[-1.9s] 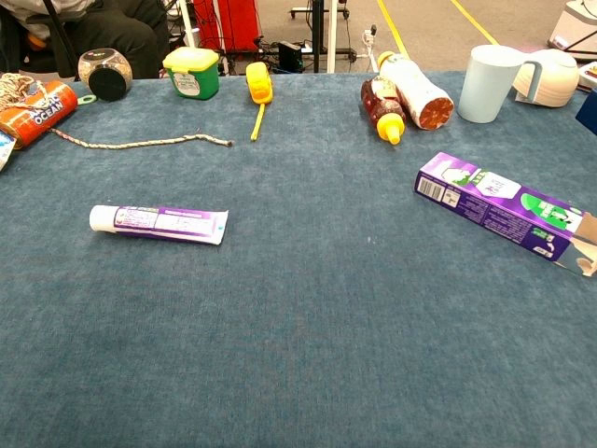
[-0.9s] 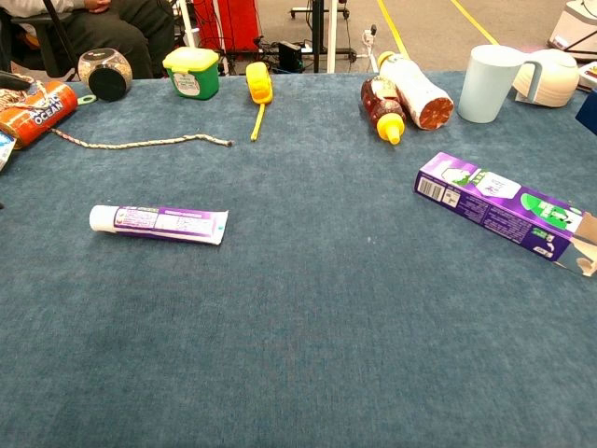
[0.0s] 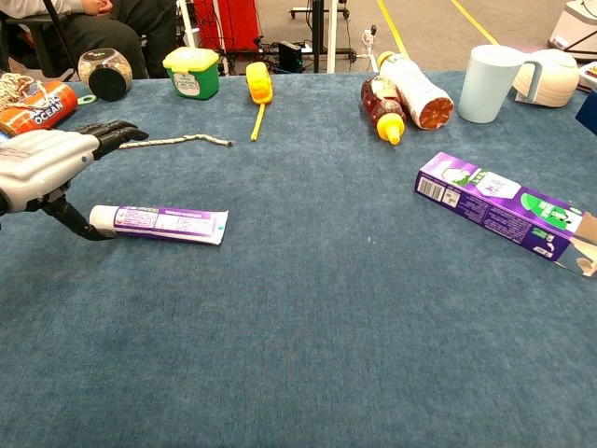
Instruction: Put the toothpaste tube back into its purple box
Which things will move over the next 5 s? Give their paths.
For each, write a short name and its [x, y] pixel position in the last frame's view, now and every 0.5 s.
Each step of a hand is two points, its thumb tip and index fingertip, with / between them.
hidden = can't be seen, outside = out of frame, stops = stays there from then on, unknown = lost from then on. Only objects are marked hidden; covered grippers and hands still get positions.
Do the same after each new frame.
purple and white toothpaste tube: [160, 223] [169, 220] [173, 217] [174, 216] [174, 216] [172, 204] [175, 200] [175, 200] [177, 198] [180, 198] [176, 191]
left robot hand: [114, 235]/[147, 136] [140, 211]/[171, 118] [204, 184]/[234, 96] [213, 188]/[244, 89] [192, 224]/[225, 125] [173, 217]/[199, 125] [173, 219]/[214, 135] [161, 217]/[209, 147] [168, 209]/[199, 170] [173, 208]/[189, 180] [171, 200]/[177, 177]

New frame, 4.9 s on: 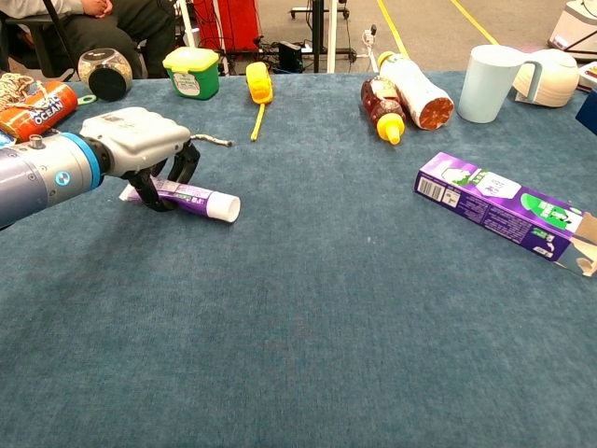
purple and white toothpaste tube: [181, 198] [156, 165] [94, 104] [52, 67] [43, 64] [41, 64] [39, 60] [35, 60] [34, 63] [40, 57] [43, 51]
purple toothpaste box: [505, 211] [505, 211] [505, 211] [505, 211] [505, 211] [505, 211] [500, 209] [451, 195] [431, 193] stops
left robot hand: [175, 206]/[182, 184] [154, 175]/[157, 151] [93, 115]/[91, 87] [49, 80]/[42, 50] [40, 78]/[32, 47] [37, 78]/[30, 46] [35, 74]/[28, 42] [31, 74]/[24, 43] [31, 77]/[25, 46] [38, 72]/[30, 41] [42, 66]/[33, 34]
right robot hand: outside outside outside [595, 247]/[521, 172] [595, 236]/[542, 159] outside [595, 303]/[574, 249] [559, 312]/[483, 260] [497, 279]/[419, 226] [441, 234]/[375, 181] [408, 209]/[361, 161]

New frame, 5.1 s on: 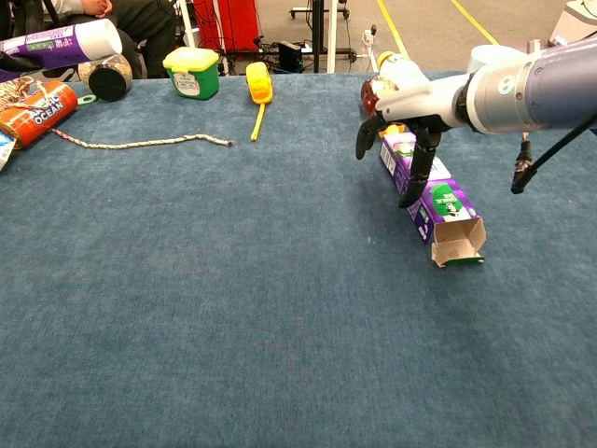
purple toothpaste box: [429, 193] [456, 190] [496, 186] [518, 190] [518, 190] [518, 190] [513, 189] [492, 185] [487, 180] [487, 180] [488, 173]
right robot hand: [402, 205]/[359, 158] [434, 194]/[400, 148] [477, 179]/[444, 133] [503, 171]/[470, 127] [546, 154]/[497, 104] [575, 172]/[508, 96] [577, 199]/[510, 119] [501, 210]/[446, 130] [482, 200]/[430, 131] [502, 199]/[463, 155] [493, 192]/[469, 151]

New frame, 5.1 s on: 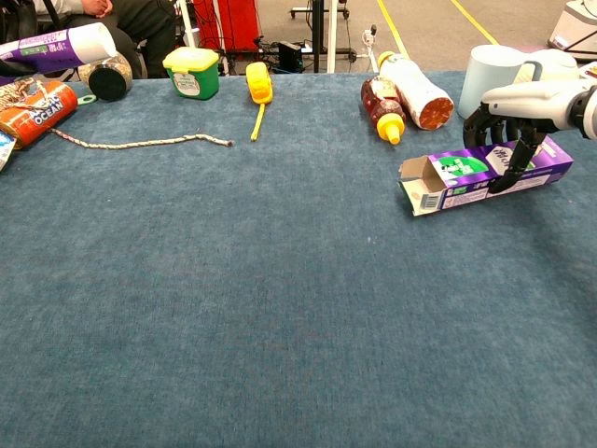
purple and white toothpaste tube: [36, 54] [76, 81] [144, 101] [211, 117] [235, 122] [246, 126] [247, 127] [257, 129] [268, 127] [282, 124] [294, 120]
purple toothpaste box: [489, 172] [467, 161] [431, 146] [412, 143] [398, 144] [389, 144] [395, 139] [386, 143] [383, 139] [378, 137] [379, 136]
left robot hand: [35, 70]/[28, 37] [75, 94]/[70, 64] [142, 112]/[144, 83] [208, 127]/[212, 101] [232, 133]/[236, 106] [243, 138]/[247, 110] [243, 139]/[251, 111] [254, 141]/[260, 113] [265, 140]/[272, 111] [279, 138]/[285, 109] [297, 131]/[297, 106]
right robot hand: [490, 190]/[469, 148] [465, 180]/[450, 134] [424, 166]/[416, 117] [403, 167]/[403, 115] [389, 169]/[391, 115] [381, 168]/[384, 114] [385, 164]/[389, 109] [377, 168]/[381, 113] [373, 165]/[377, 110] [368, 164]/[373, 108] [367, 160]/[372, 104]

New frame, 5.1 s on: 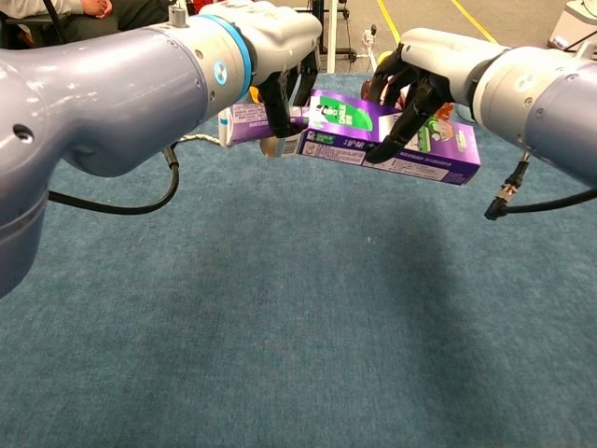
purple and white toothpaste tube: [297, 119] [297, 97] [336, 72] hidden hidden hidden hidden hidden hidden hidden hidden
purple toothpaste box: [379, 135] [394, 118] [429, 98] [426, 64] [423, 36] [442, 28] [446, 80] [444, 152] [432, 183] [436, 188] [438, 202]
left robot hand: [300, 130]/[299, 105] [292, 110]/[323, 19] [227, 24]/[257, 0] outside outside outside outside outside outside outside outside
right robot hand: [367, 159]/[372, 104] [382, 140]/[392, 87] [417, 117]/[431, 66] [417, 77]/[437, 33] [413, 38]/[440, 7] [430, 13]/[458, 4] [438, 86]/[451, 42] [438, 171]/[428, 122] [427, 202]/[403, 140] [429, 202]/[393, 119] outside

